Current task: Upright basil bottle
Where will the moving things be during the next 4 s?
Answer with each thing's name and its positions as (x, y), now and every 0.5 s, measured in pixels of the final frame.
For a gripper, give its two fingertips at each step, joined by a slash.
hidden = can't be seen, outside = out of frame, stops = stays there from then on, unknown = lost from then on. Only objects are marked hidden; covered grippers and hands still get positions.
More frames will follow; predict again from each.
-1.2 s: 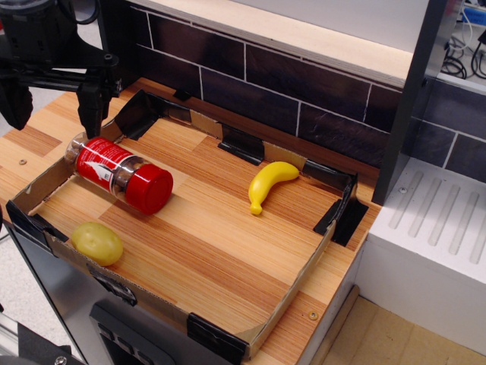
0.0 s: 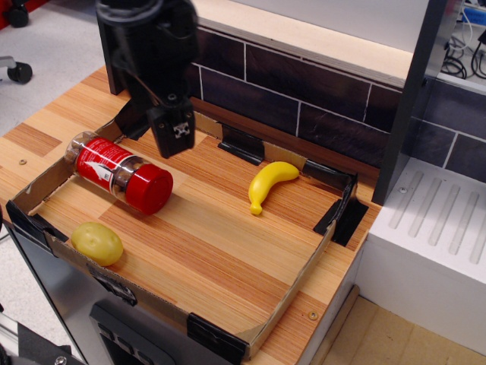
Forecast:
basil bottle with red cap: (119, 173) (119, 173) (119, 173) (119, 172) (120, 171) (121, 171) (121, 177) (144, 170) (162, 153)
black robot gripper: (175, 156)/(142, 124) (156, 174)/(175, 135) (126, 196)/(178, 162) (136, 201)/(182, 164) (140, 209)/(183, 172) (145, 218)/(185, 180) (152, 224)/(186, 186) (157, 193)/(192, 155) (152, 149)/(189, 111)

